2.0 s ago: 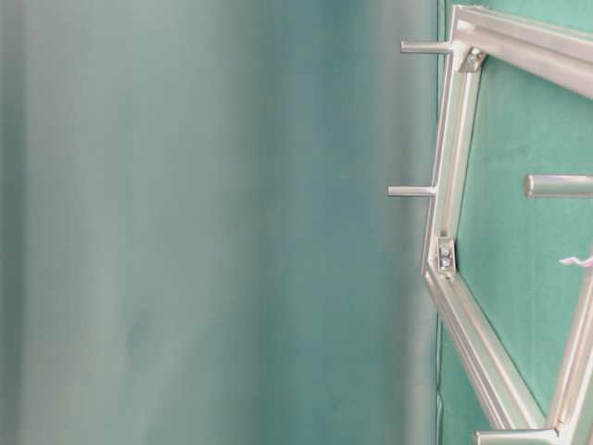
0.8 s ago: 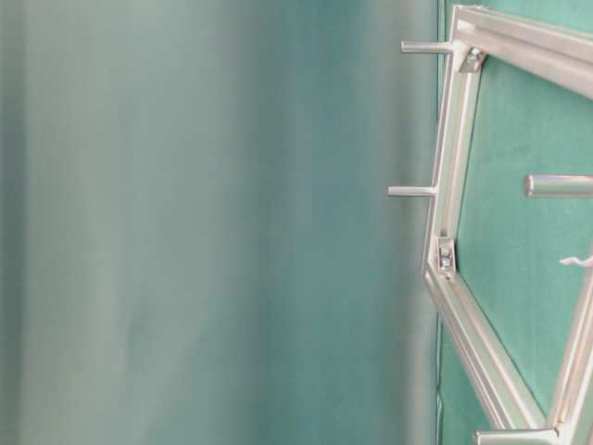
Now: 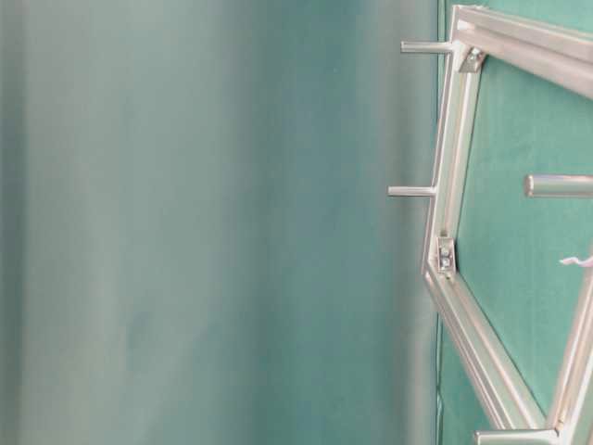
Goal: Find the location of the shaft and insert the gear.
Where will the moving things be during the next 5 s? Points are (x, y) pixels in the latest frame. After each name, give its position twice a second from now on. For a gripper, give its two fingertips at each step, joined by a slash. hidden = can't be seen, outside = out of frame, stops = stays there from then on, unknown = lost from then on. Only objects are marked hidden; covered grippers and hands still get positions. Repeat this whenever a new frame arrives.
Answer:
large blue plastic gear: hidden hidden hidden hidden hidden hidden hidden hidden hidden (458, 9) (466, 83)
robot's right gripper: outside outside outside outside outside outside outside outside outside outside (472, 102)/(434, 102)

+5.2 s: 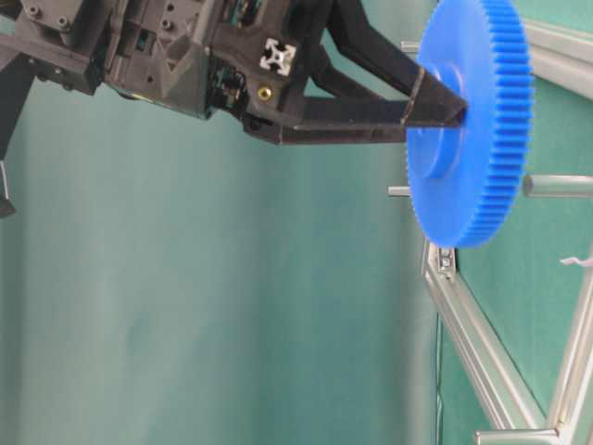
large blue plastic gear: (470, 117) (506, 145) (532, 165) (535, 194) (535, 217) (530, 195) (525, 173) (529, 173) (530, 187) (504, 196) (514, 190)
robot's right gripper: (467, 125)/(428, 121) (506, 154)/(460, 144) (542, 174)/(491, 157) (545, 207)/(496, 184) (518, 258)/(474, 227) (513, 195)/(472, 170) (516, 164)/(481, 140) (543, 181)/(500, 160) (534, 199)/(489, 177) (500, 211)/(463, 184) (539, 190)/(496, 165)

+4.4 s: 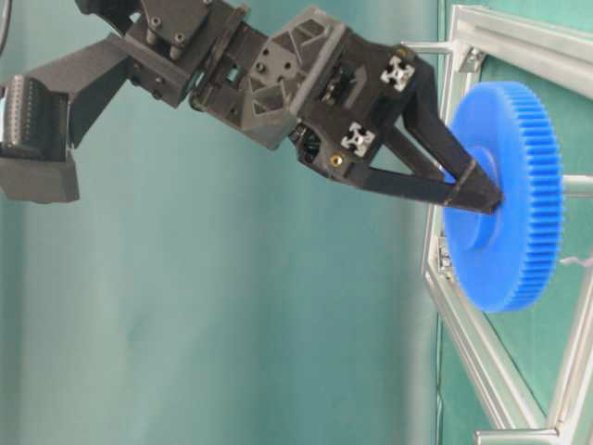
large blue plastic gear: (502, 197) (512, 192) (522, 186) (526, 184) (548, 168) (563, 155) (563, 154) (563, 154) (563, 154) (574, 156) (574, 156)
robot's right gripper: (502, 210)/(465, 184) (534, 194)/(490, 170) (549, 177)/(504, 155) (554, 173)/(506, 153) (558, 168)/(511, 148) (576, 153)/(527, 136) (573, 157)/(525, 139) (575, 156)/(526, 139) (574, 157)/(526, 140) outside/(550, 134) outside/(551, 136)

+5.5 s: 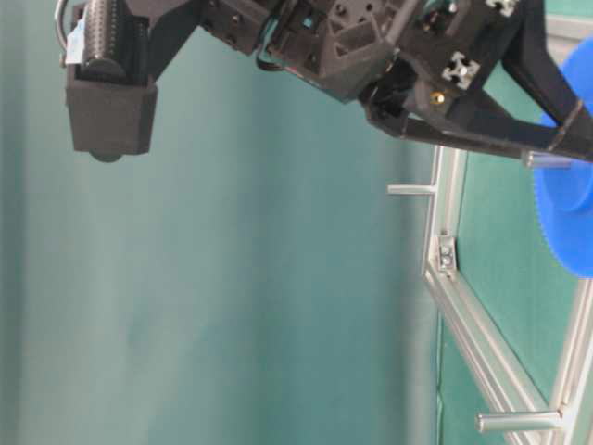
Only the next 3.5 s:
robot's right gripper: outside/(545, 134) outside/(529, 137) (483, 150)/(444, 133) (454, 142)/(423, 128) (448, 111)/(419, 104) (441, 68)/(414, 72) (437, 29)/(411, 44) (441, 22)/(414, 39)

